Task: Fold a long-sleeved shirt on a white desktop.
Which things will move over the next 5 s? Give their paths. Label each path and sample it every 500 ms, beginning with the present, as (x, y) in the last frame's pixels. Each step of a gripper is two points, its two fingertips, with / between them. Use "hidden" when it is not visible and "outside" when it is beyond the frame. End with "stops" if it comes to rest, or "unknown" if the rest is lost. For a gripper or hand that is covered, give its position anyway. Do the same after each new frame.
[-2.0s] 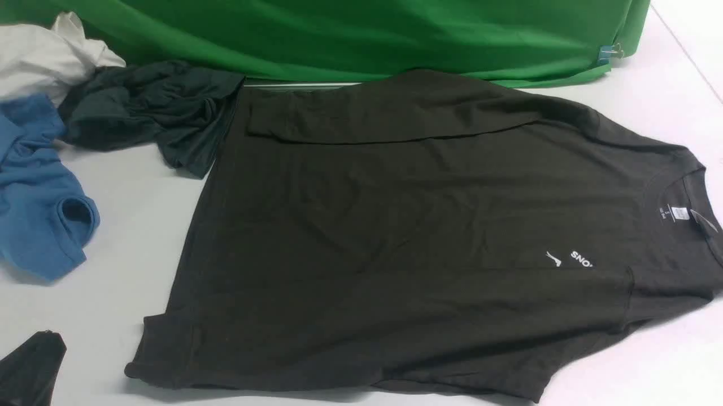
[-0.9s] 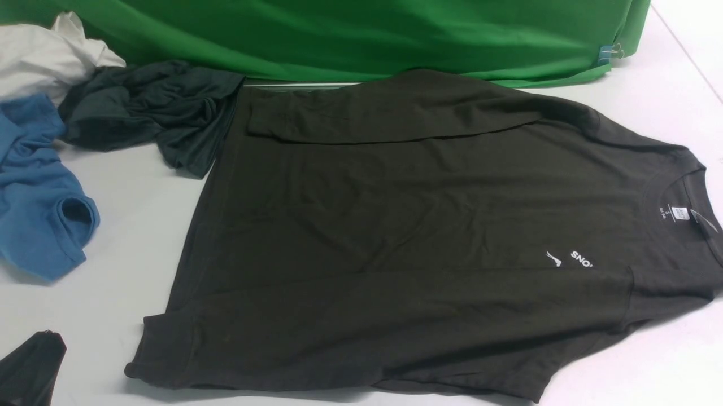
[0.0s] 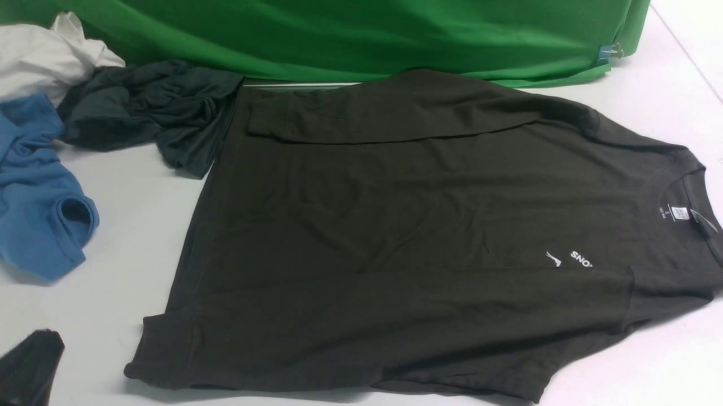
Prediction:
robot's left gripper: (46, 346)/(48, 346) outside outside outside (89, 343)/(100, 343) (100, 347)/(120, 341) (84, 377)/(142, 353) (125, 374)/(152, 361) (139, 359)/(143, 358) (148, 212)/(151, 212) (167, 70)/(170, 71)
robot's right gripper: outside outside outside outside (686, 200)/(711, 195) (683, 208)/(707, 204) (686, 179)/(709, 175) (686, 175)/(710, 172) (686, 175)/(710, 172) (686, 173)/(710, 169) (688, 164)/(712, 161)

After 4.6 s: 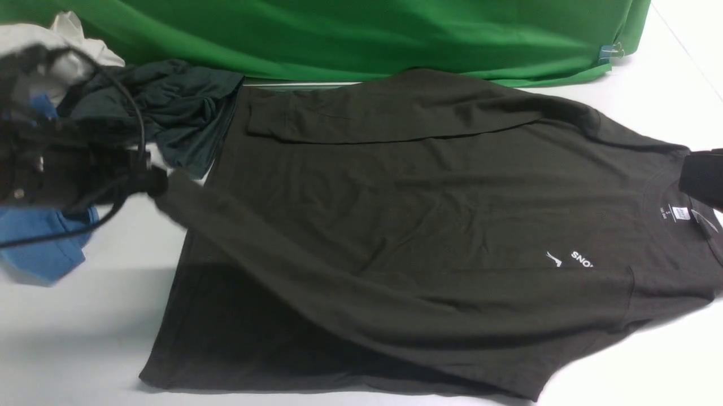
robot's left gripper: (154, 180)/(158, 180) (173, 68)/(176, 69) (167, 192)/(181, 192) (164, 100)/(209, 84) (244, 128)/(282, 105) (257, 135)/(286, 112) (264, 99)/(276, 89) (262, 130)/(282, 115) (264, 129)/(280, 116) (266, 109)/(271, 106) (247, 89)/(253, 86)
robot's right gripper: (687, 173)/(710, 169) (688, 164)/(712, 161) (688, 164)/(711, 161) (646, 198)/(670, 189) (604, 190)/(627, 182) (602, 176)/(625, 168) (602, 176)/(625, 168) (602, 182)/(625, 174) (602, 189)/(625, 181) (602, 189)/(625, 181) (619, 131)/(644, 123)

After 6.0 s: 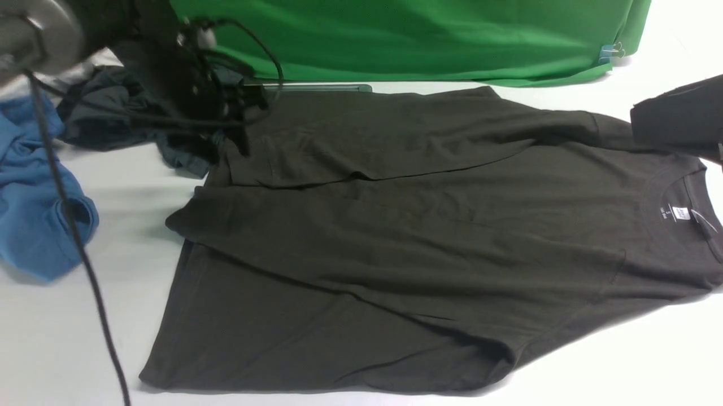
robot's left gripper: (218, 156)/(246, 150) (227, 185)/(262, 172) (240, 180)/(265, 170) (253, 174)/(256, 173) (243, 174)/(246, 174) (216, 132)/(219, 132) (275, 142)/(278, 141) (227, 268)/(231, 267) (179, 279)/(211, 278) (128, 397)/(180, 384) (171, 373)/(183, 369)
robot's right gripper: (639, 124)/(663, 114) (638, 124)/(663, 114) (638, 123)/(663, 114) (638, 123)/(663, 114) (638, 123)/(663, 113) (639, 126)/(663, 116) (638, 123)/(663, 112) (638, 120)/(663, 110) (606, 131)/(630, 122) (601, 138)/(624, 129) (591, 260)/(615, 246)

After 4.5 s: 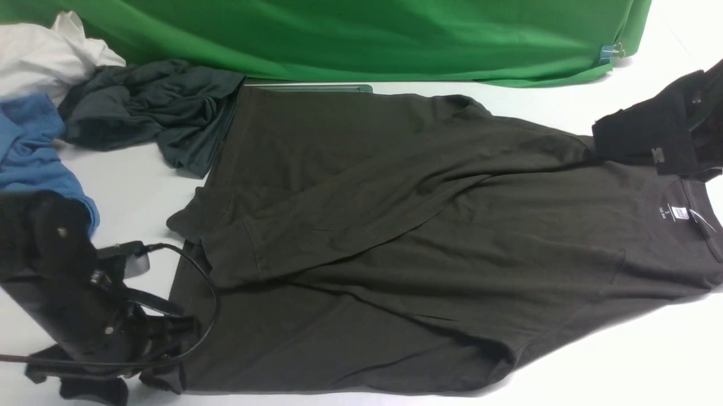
black long-sleeved shirt: (412, 239) (409, 241) (404, 244) (399, 247) (399, 248) (404, 253) (417, 255) (416, 220) stops
robot's left gripper: (124, 398)/(177, 386) (165, 379)/(181, 372) (132, 337)/(136, 336) (111, 317)/(115, 316) (111, 315)/(115, 314) (103, 312)/(107, 311) (87, 280)/(92, 279) (171, 117)/(175, 116) (176, 113)/(208, 105) (189, 159)/(215, 150) (208, 194)/(209, 194)
robot's right gripper: (600, 137)/(624, 128) (592, 239)/(614, 227) (621, 375)/(636, 330) (619, 362)/(623, 318) (568, 362)/(567, 327) (578, 368)/(578, 364) (610, 326)/(611, 322) (563, 184)/(565, 181) (553, 182)/(583, 160) (488, 148)/(491, 146) (461, 214)/(462, 213)

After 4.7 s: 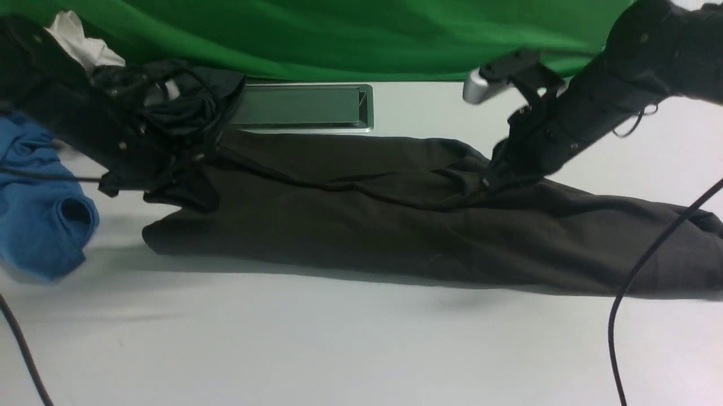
robot's left gripper: (210, 203)/(215, 202) (207, 199)/(208, 199) (206, 200)/(208, 200) (263, 175)/(279, 174) (289, 136)/(311, 135) (271, 67)/(293, 66) (277, 165)/(284, 165) (277, 206)/(284, 206) (277, 206)/(284, 205) (278, 205)/(285, 205) (266, 155)/(274, 155)
robot's right gripper: (484, 184)/(486, 184) (450, 233)/(452, 232) (519, 54)/(521, 53) (448, 128)/(451, 127) (436, 176)/(438, 176) (437, 158)/(443, 148) (411, 147)/(419, 121) (401, 185)/(407, 157) (412, 153)/(413, 151) (405, 138)/(416, 123) (465, 65)/(501, 39)

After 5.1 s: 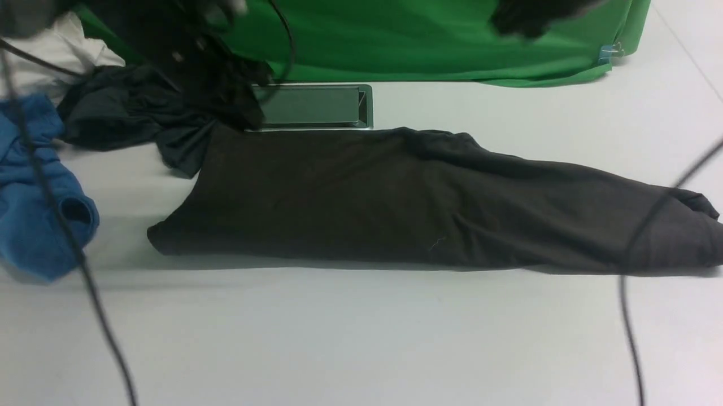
black long-sleeved shirt: (420, 205) (420, 205) (420, 205) (416, 207) (366, 220) (309, 223) (389, 208) (485, 226) (493, 235) stops
robot's left gripper: (246, 122)/(257, 122) (145, 202)/(182, 199) (156, 244)/(204, 214) (172, 251)/(199, 237) (114, 280)/(123, 276) (40, 179)/(47, 172) (349, 2)/outside (616, 252)/(629, 255) (540, 131)/(601, 151) (360, 149)/(393, 155) (349, 246)/(351, 247)
robot's right gripper: (503, 18)/outside (520, 4)/outside (476, 20)/(512, 3) (485, 70)/(521, 56) (562, 137)/(564, 136) (640, 71)/(643, 70) (639, 65)/(643, 64) (640, 89)/(647, 87) (658, 16)/(669, 13) (549, 109)/(566, 102) (425, 156)/(452, 149)

